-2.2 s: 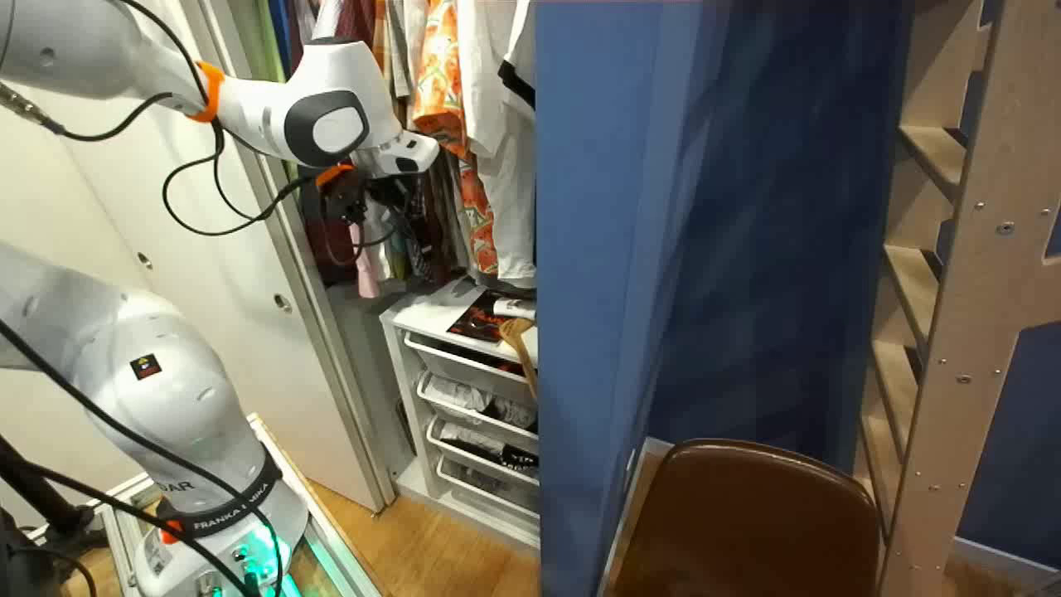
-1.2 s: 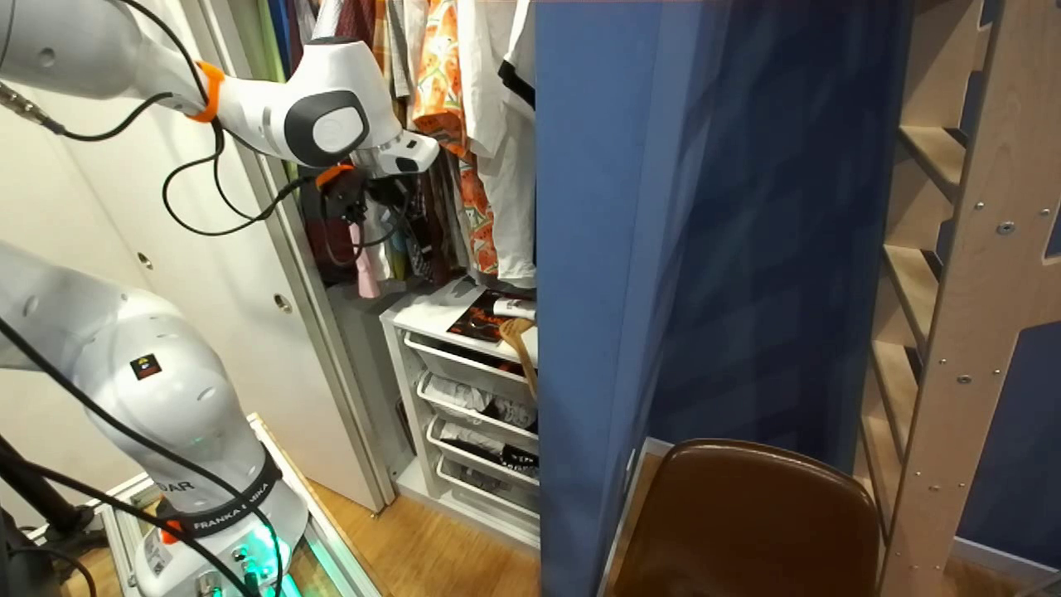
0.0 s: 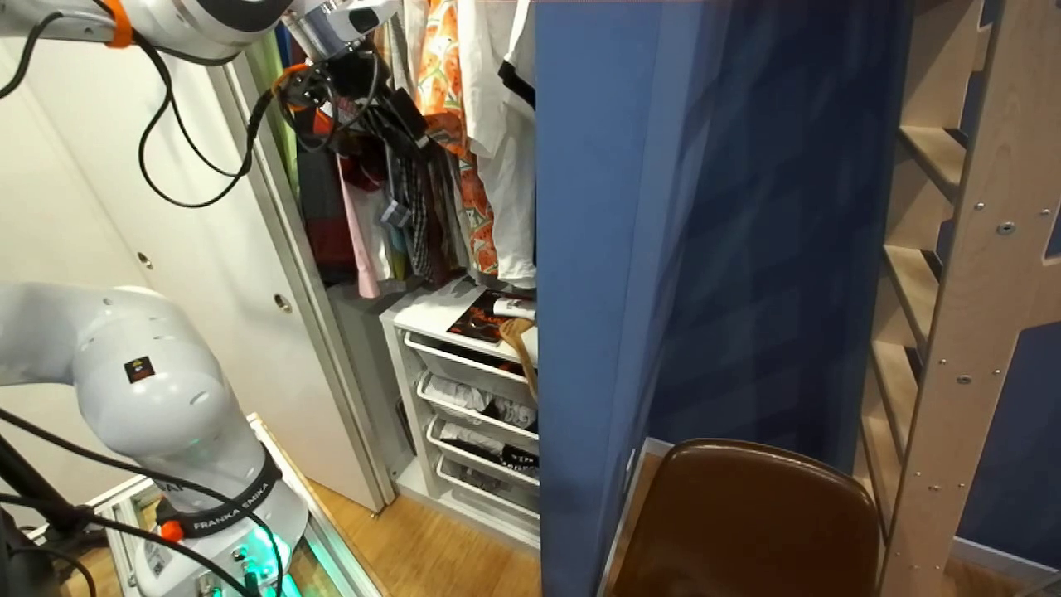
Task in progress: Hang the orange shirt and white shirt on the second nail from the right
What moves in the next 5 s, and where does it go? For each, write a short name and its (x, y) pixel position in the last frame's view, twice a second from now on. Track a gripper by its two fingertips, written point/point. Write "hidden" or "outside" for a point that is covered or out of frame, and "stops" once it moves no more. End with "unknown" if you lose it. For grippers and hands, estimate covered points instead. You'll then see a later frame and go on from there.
gripper: (432, 159)/(407, 156) (453, 102)/(426, 96) outside outside outside outside outside outside outside outside outside

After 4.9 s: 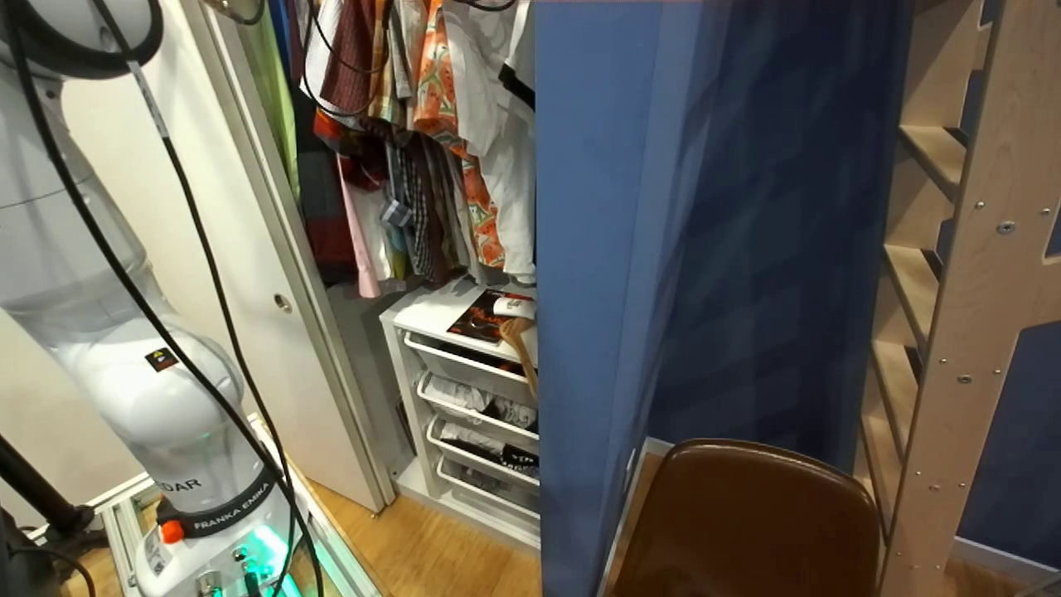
orange watermelon-print shirt: (462, 109) (465, 107) (464, 105) (459, 103) (449, 106) (424, 122) (398, 142) (387, 155) (385, 161) stops
white shirt: (499, 113) (500, 111) (499, 109) (493, 108) (486, 113) (468, 132) (451, 150) (444, 161) (444, 167) stops
gripper: outside outside outside outside outside outside outside outside (429, 11)/(426, 10) (444, 1)/(442, 0) outside

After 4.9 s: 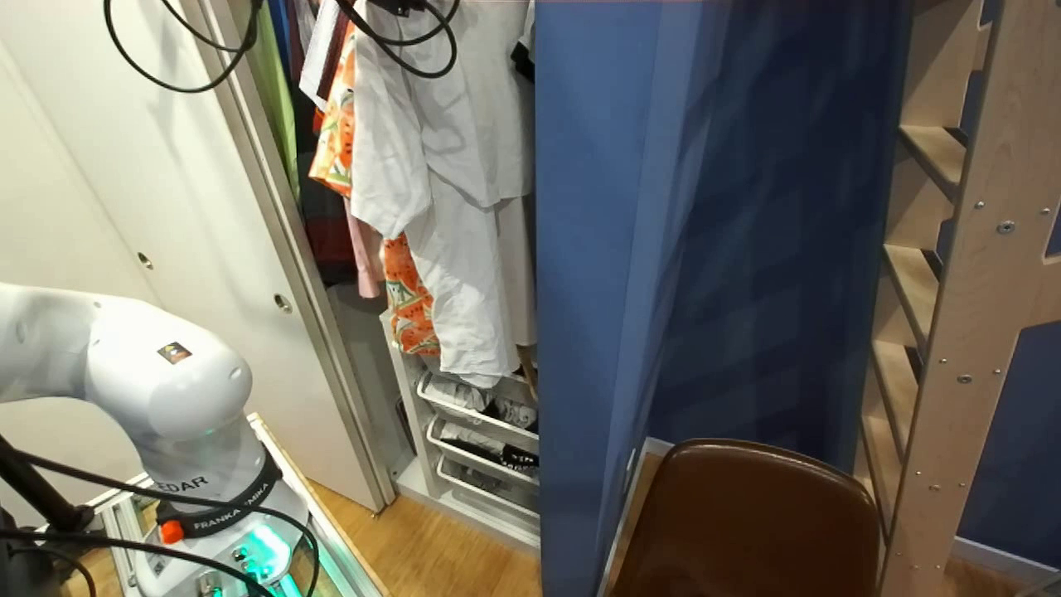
orange watermelon-print shirt: (393, 163) (388, 159) (390, 159) (390, 157) (390, 156) (391, 156) (401, 160) (414, 165) (431, 170) (474, 176) (471, 174)
white shirt: (448, 171) (445, 168) (445, 167) (446, 164) (446, 163) (447, 163) (459, 166) (473, 171) (490, 176) (517, 179) (517, 177)

